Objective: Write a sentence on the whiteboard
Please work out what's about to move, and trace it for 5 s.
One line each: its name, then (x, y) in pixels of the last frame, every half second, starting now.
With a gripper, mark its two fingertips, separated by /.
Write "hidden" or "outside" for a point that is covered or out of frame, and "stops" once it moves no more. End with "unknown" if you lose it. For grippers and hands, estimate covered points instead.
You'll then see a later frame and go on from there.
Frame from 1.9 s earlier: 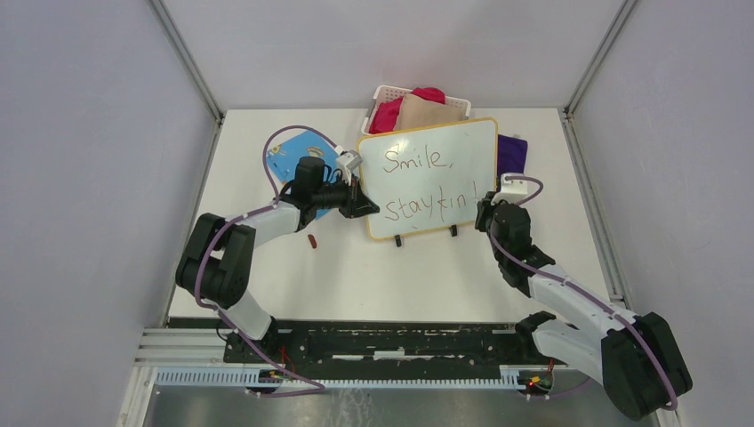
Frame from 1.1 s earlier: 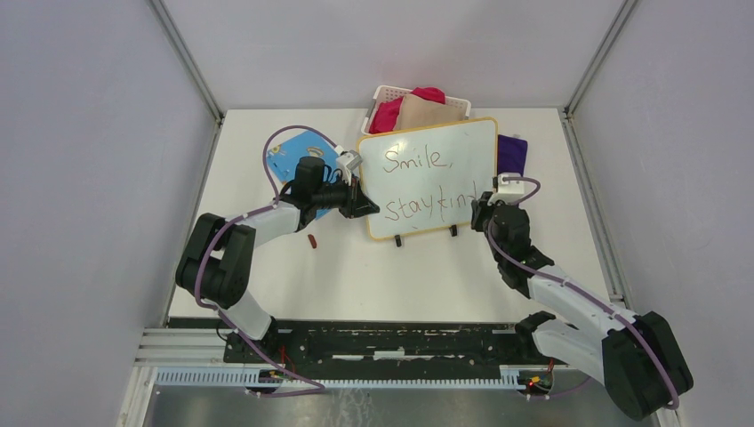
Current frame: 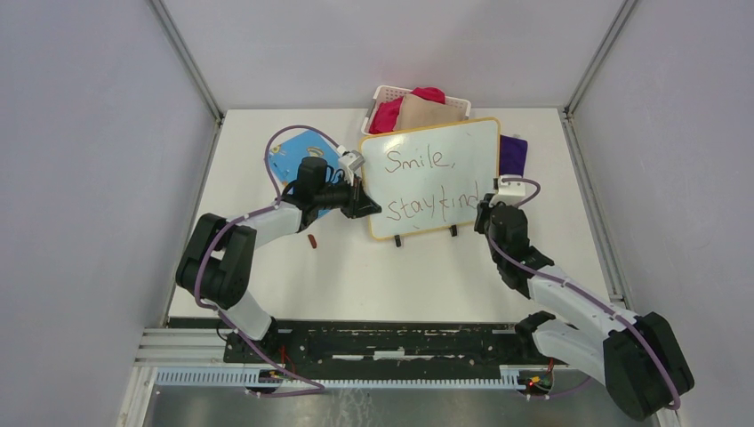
white marker: (482, 205) (482, 203) (483, 208) (484, 206) (485, 203) (479, 203) (472, 203) (464, 202) (469, 199) (473, 196) (478, 193)
robot's right gripper: (481, 204)/(484, 204) (481, 202)/(484, 202) (482, 208)/(485, 208) (482, 211)/(486, 211) (487, 199)/(490, 199) (461, 202)/(464, 201) (462, 202)/(465, 202) (462, 198)/(465, 198) (460, 197)/(463, 197) (462, 197)/(465, 197) (475, 189)/(478, 189)

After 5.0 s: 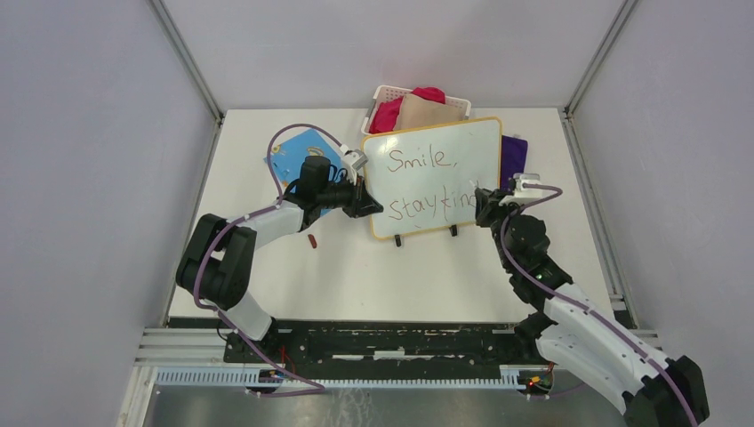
white marker: (478, 192) (501, 217) (498, 215) (496, 214) (496, 213) (495, 213) (495, 214) (495, 214) (495, 215) (496, 206) (495, 203)
robot's right gripper: (479, 189)/(482, 189) (504, 214)/(507, 215) (500, 209)/(503, 211) (497, 209)/(500, 210) (496, 210)/(498, 211) (494, 210)/(497, 211) (495, 210)/(497, 211) (495, 210)/(497, 211) (495, 211)/(497, 212) (498, 202)/(500, 203) (488, 202)/(491, 202)

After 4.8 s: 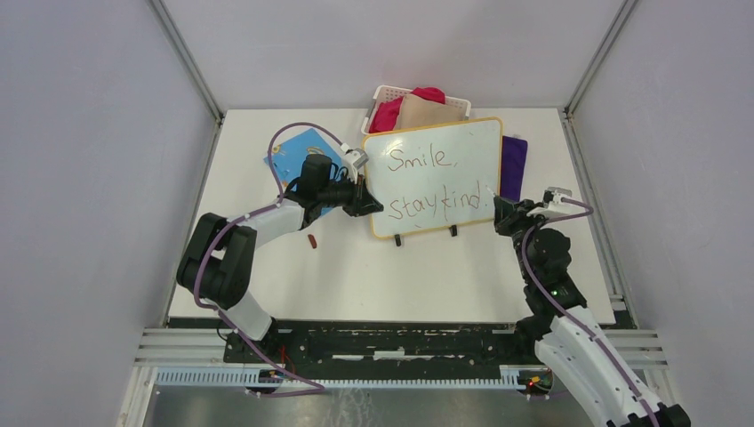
white marker: (497, 199) (491, 211) (485, 222) (479, 225) (468, 217) (468, 199) (467, 185) (443, 164) (430, 159) (461, 189) (462, 200)
robot's left gripper: (379, 207)/(381, 208) (379, 206)/(381, 207) (370, 210)/(376, 213) (323, 207)/(340, 210) (268, 201)/(300, 197) (282, 210)/(312, 205) (296, 230)/(328, 227) (295, 233)/(326, 224) (294, 237)/(322, 226) (302, 243)/(325, 234) (306, 237)/(321, 232)
robot's right gripper: (496, 197)/(499, 198) (484, 218)/(487, 218) (483, 223)/(486, 222) (477, 225)/(480, 224) (463, 218)/(466, 216) (467, 198)/(471, 197) (470, 184)/(473, 183) (452, 157)/(455, 156) (430, 153)/(433, 152) (464, 186)/(467, 184) (461, 200)/(465, 198)

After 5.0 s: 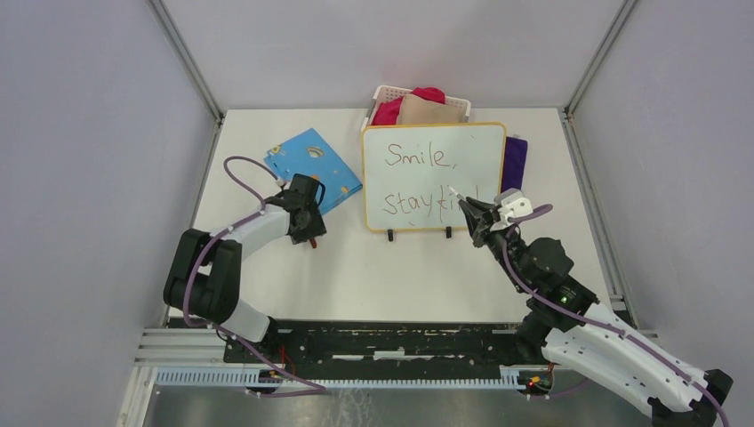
white marker: (462, 201) (462, 198) (464, 198) (466, 199) (466, 200) (465, 201) (462, 197) (446, 173) (425, 155) (424, 195) (425, 192)
red marker cap: (312, 241) (312, 241) (312, 241) (312, 241) (314, 241) (315, 239) (318, 221) (337, 180) (355, 140) (350, 125) (371, 134)
robot's left gripper: (306, 238)/(319, 233) (305, 240)/(316, 236) (305, 240)/(314, 236) (305, 240)/(315, 236) (309, 239)/(315, 237) (311, 239)/(314, 238) (311, 213)/(313, 212) (335, 173)/(337, 172) (350, 133)/(350, 132) (342, 114)/(341, 113) (367, 127)/(367, 127)
robot's right gripper: (461, 199)/(464, 198) (460, 197)/(464, 195) (462, 197)/(465, 196) (464, 197)/(467, 195) (464, 199)/(468, 197) (463, 199)/(467, 197) (462, 198)/(465, 196) (449, 181)/(452, 179) (423, 154)/(427, 151) (425, 196)/(429, 194) (424, 193)/(428, 190)

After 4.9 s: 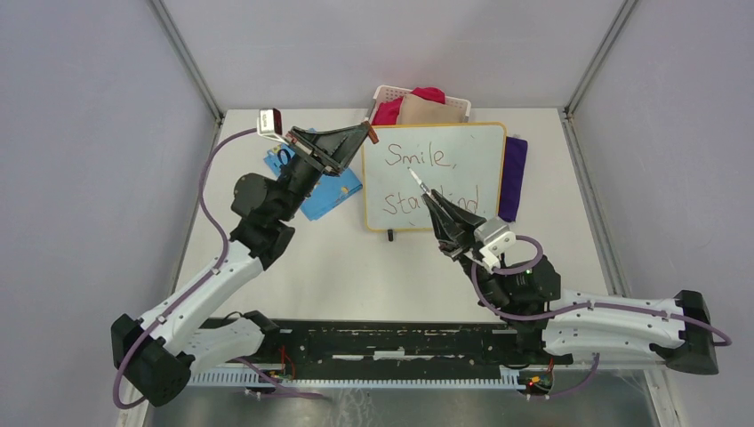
white marker: (425, 192) (422, 193) (418, 194) (412, 191) (403, 184) (400, 184) stops
red marker cap: (371, 133) (371, 136) (371, 138) (371, 140) (370, 142) (368, 143) (369, 144) (370, 145) (372, 147) stops
robot's left gripper: (366, 124)/(366, 124) (355, 128)/(355, 127) (358, 130)/(357, 129) (365, 132)/(365, 131) (365, 135)/(364, 134) (362, 136)/(362, 135) (365, 138)/(364, 137) (365, 138)/(365, 137) (366, 139)/(366, 138) (369, 142)/(369, 142) (373, 146)/(373, 145)
robot's right gripper: (425, 193)/(429, 190) (423, 192)/(427, 190) (424, 193)/(428, 190) (409, 194)/(413, 192) (402, 185)/(406, 182) (399, 183)/(403, 181) stops

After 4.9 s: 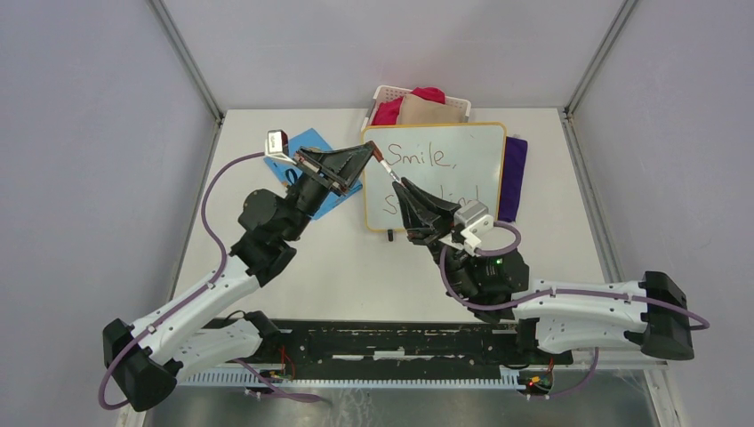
white marker: (398, 180) (400, 178) (401, 176) (403, 176) (404, 176) (405, 174) (405, 173) (414, 168) (423, 173) (419, 179) (417, 179)
red marker cap: (376, 151) (379, 147) (382, 145) (384, 144) (385, 144) (388, 146) (390, 146) (398, 140) (405, 146) (398, 154) (397, 155)
robot's left gripper: (372, 145)/(372, 145) (374, 142)/(374, 141) (377, 140)/(377, 139) (380, 140)/(380, 139) (382, 140)/(382, 139) (387, 143)/(387, 142) (389, 143)/(389, 142) (392, 155)/(392, 152) (386, 146)/(388, 142) (398, 141)/(399, 140) (399, 141)/(399, 141)
robot's right gripper: (396, 180)/(400, 177) (399, 174)/(403, 172) (400, 173)/(405, 171) (401, 172)/(406, 170) (403, 172)/(407, 170) (403, 171)/(407, 169) (405, 168)/(410, 166) (413, 164)/(418, 162) (423, 172)/(427, 170) (416, 179)/(420, 176) (416, 179)/(419, 176)

